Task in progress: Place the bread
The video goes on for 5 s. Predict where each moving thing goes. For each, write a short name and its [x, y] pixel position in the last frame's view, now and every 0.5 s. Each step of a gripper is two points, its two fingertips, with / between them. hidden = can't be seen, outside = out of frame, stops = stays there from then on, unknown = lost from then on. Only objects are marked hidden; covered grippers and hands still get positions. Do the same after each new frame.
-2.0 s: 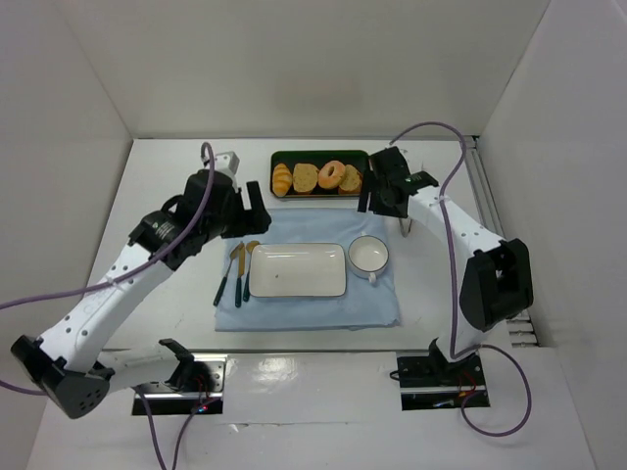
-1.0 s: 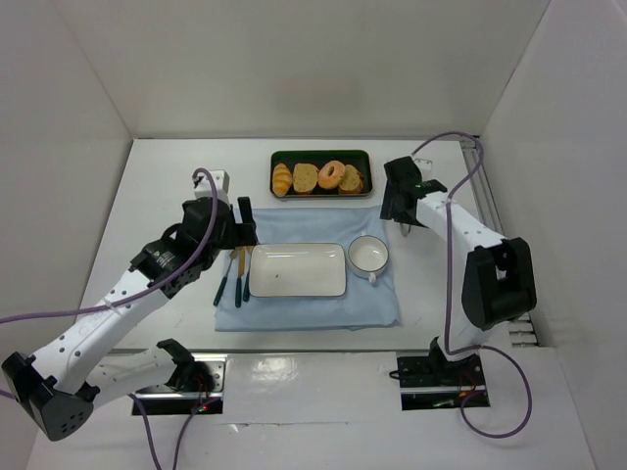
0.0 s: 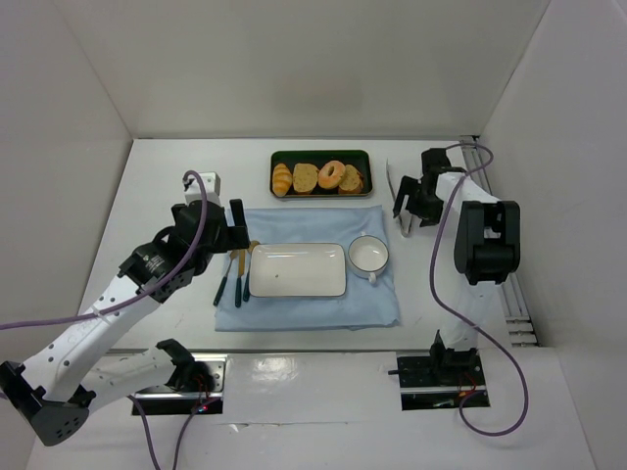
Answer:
metal tongs: [405, 197] [405, 197] [404, 197] [402, 196] [407, 190] [406, 147] [378, 140] [351, 164] [354, 172] [358, 176] [357, 191]
robot's left gripper: [208, 228]/[245, 225] [208, 228]/[246, 225] [208, 229]/[245, 225] [207, 231]/[245, 227] [207, 231]/[244, 227] [208, 231]/[245, 227] [205, 234]/[242, 228] [203, 237]/[240, 232] stops
robot's right gripper: [396, 216]/[421, 225] [392, 216]/[419, 221] [390, 209]/[416, 214] [392, 208]/[410, 211] [398, 207]/[413, 210] [405, 146]/[422, 150] [366, 160]/[382, 162] [350, 172]/[365, 175] [352, 182]/[368, 184] [356, 183]/[371, 184] [354, 199]/[369, 201]

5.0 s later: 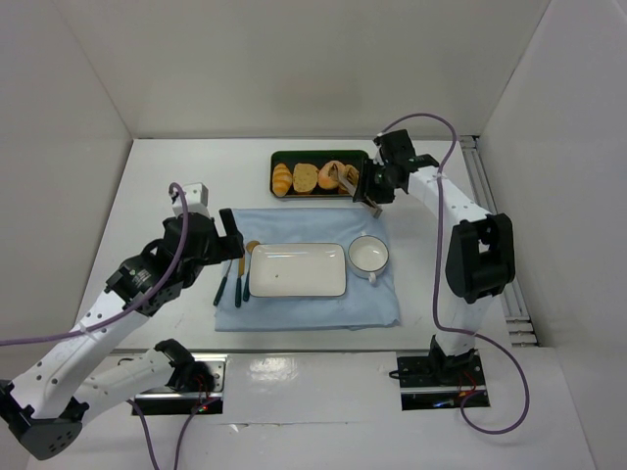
orange bagel: [331, 174] [330, 173] [321, 153] [315, 225] [315, 272] [316, 287] stops
metal tongs: [357, 191] [356, 189] [349, 178] [349, 235] [352, 279] [352, 293] [352, 294] [349, 265] [372, 231] [429, 204] [425, 209]
robot's right gripper: [354, 199]/[369, 201] [356, 199]/[362, 200] [351, 186]/[359, 186] [352, 248]/[360, 246] [356, 298]/[364, 296] [352, 304]/[363, 301] [350, 304]/[368, 300] [338, 270]/[357, 267] [372, 218]/[391, 219] [425, 218]/[441, 223] [418, 217]/[433, 223]

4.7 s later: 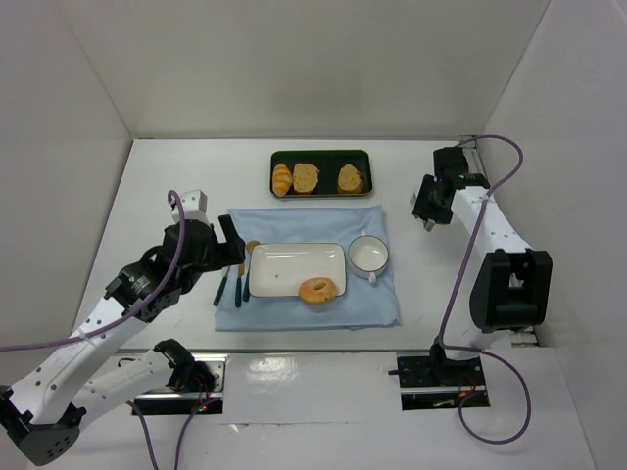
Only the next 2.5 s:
metal tongs: [426, 204] [424, 213] [420, 212] [413, 205] stops
robot's right gripper: [418, 216]/[434, 221] [415, 227]/[429, 233] [414, 216]/[428, 220] [399, 220]/[416, 222] [397, 219]/[425, 222] [393, 149]/[427, 155]

